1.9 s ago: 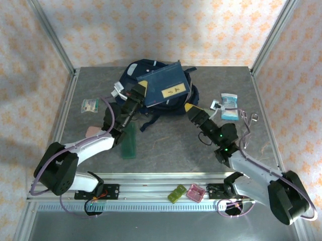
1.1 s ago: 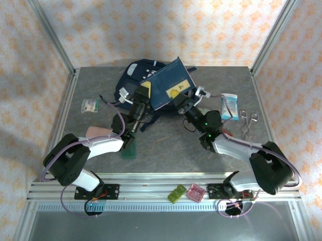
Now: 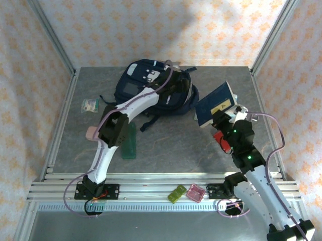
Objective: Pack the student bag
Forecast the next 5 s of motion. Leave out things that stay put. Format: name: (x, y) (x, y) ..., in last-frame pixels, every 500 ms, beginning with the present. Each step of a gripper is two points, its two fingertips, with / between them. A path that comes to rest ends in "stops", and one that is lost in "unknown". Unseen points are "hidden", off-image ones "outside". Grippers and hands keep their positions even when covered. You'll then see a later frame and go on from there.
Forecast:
navy backpack: (156, 88) (156, 88) (154, 87) (153, 90) (153, 93) (153, 94) (154, 95) (154, 95) (155, 94) (160, 90) (161, 91)
blue book with yellow label: (215, 104) (218, 106) (218, 106) (215, 105) (191, 104) hidden hidden hidden hidden hidden hidden
pale green wallet: (204, 115) (204, 115) (204, 115) (204, 115) hidden hidden (205, 116) (205, 116) (207, 115) (212, 112) (212, 112)
left gripper: (185, 82)/(188, 88) (190, 88)/(191, 94) (191, 91)/(191, 93) (184, 84)/(185, 86) (175, 81)/(175, 83) (169, 78)/(169, 80) (167, 76)/(167, 78) (168, 78)/(168, 80) (176, 80)/(177, 82) (191, 81)/(192, 84) (151, 91)/(153, 100)
right gripper: (214, 110)/(214, 113) (216, 111)/(217, 114) (216, 111)/(217, 114) (213, 110)/(214, 113) (194, 106)/(194, 108) (175, 99)/(176, 102) (163, 94)/(163, 97) (170, 92)/(168, 98) (175, 101)/(173, 108) (171, 119)/(170, 125) (169, 122)/(168, 127)

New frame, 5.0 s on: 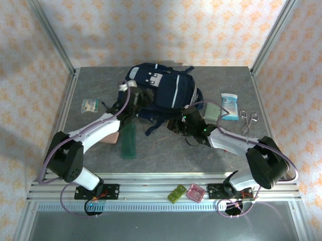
navy backpack: (161, 91) (161, 91) (161, 91) (161, 91) (163, 91) (164, 92) (166, 92) (168, 93) (168, 94) (165, 94) (164, 94)
left gripper: (151, 91)/(153, 100) (148, 106)/(151, 112) (148, 109)/(149, 112) (147, 109)/(148, 111) (150, 104)/(151, 105) (151, 103)/(151, 104) (150, 101)/(150, 102) (148, 99)/(149, 101) (146, 96)/(147, 99) (141, 96)/(143, 101) (149, 116)/(151, 121)
right gripper: (169, 122)/(168, 127) (171, 124)/(170, 129) (170, 125)/(168, 130) (166, 125)/(166, 130) (157, 118)/(156, 124) (154, 113)/(154, 119) (162, 117)/(161, 124) (170, 121)/(169, 129) (172, 124)/(171, 134) (155, 126)/(155, 136) (154, 126)/(154, 136)

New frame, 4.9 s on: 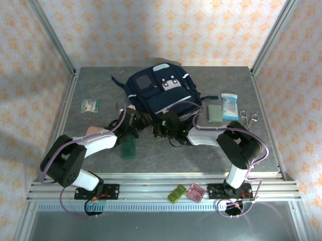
navy backpack: (164, 94) (164, 94) (166, 97) (169, 99) (178, 102) (180, 102) (180, 101) (180, 100) (179, 99) stops
pale green wallet: (215, 113) (215, 113) (215, 113) (215, 113) (218, 116) (220, 119) stops
left gripper: (148, 115)/(151, 122) (150, 119)/(151, 121) (149, 115)/(149, 117) (147, 111)/(148, 113) (149, 96)/(151, 99) (145, 96)/(148, 102) (153, 111)/(154, 117) (152, 110)/(153, 115) (149, 104)/(150, 107) (146, 98)/(146, 100) (149, 109)/(150, 113)
right gripper: (154, 126)/(154, 136) (153, 126)/(153, 136) (164, 128)/(164, 138) (174, 130)/(174, 140) (171, 133)/(173, 143) (156, 129)/(157, 138) (153, 128)/(154, 137) (159, 129)/(161, 138) (168, 130)/(169, 140) (176, 131)/(177, 141) (165, 129)/(166, 138)

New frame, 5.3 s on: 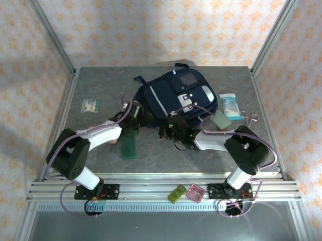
left gripper: (151, 115)/(153, 120) (154, 120)/(155, 122) (152, 117)/(153, 119) (149, 114)/(150, 116) (150, 111)/(150, 113) (150, 110)/(150, 112) (148, 103)/(149, 105) (154, 101)/(155, 107) (159, 106)/(159, 112) (164, 111)/(164, 116) (175, 106)/(170, 118)
right gripper: (159, 128)/(160, 137) (159, 128)/(160, 137) (167, 126)/(168, 135) (191, 123)/(189, 131) (191, 121)/(189, 129) (183, 114)/(183, 119) (176, 115)/(177, 119) (178, 105)/(176, 112) (182, 108)/(180, 114) (185, 110)/(184, 116) (185, 111)/(184, 117)

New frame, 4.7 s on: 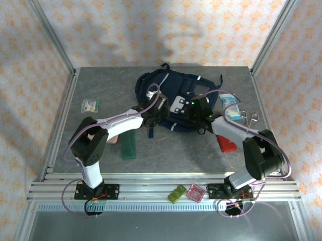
left gripper: (169, 108)/(168, 115) (179, 105)/(172, 119) (178, 104)/(171, 119) (168, 101)/(163, 117) (163, 104)/(162, 113) (163, 112)/(161, 118) (163, 111)/(161, 117) (165, 112)/(163, 117) (167, 115)/(166, 120) (169, 119)/(168, 121) (166, 117)/(165, 119)

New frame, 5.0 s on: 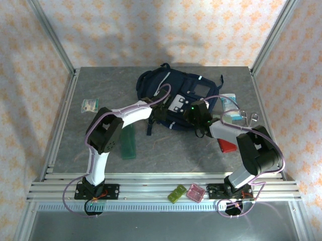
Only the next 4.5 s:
left gripper: (166, 117)/(165, 119) (167, 115)/(166, 117) (163, 114)/(162, 116) (159, 112)/(159, 114) (157, 111)/(157, 113) (164, 114)/(163, 116) (170, 116)/(170, 118) (168, 117)/(168, 119) (159, 115)/(158, 117) (149, 114)/(149, 116)
right gripper: (185, 114)/(185, 117) (185, 114)/(185, 117) (184, 116)/(184, 120) (183, 118)/(182, 123) (182, 119)/(182, 125) (181, 117)/(183, 124) (179, 114)/(184, 123) (178, 113)/(183, 122) (176, 113)/(180, 120) (175, 112)/(178, 118)

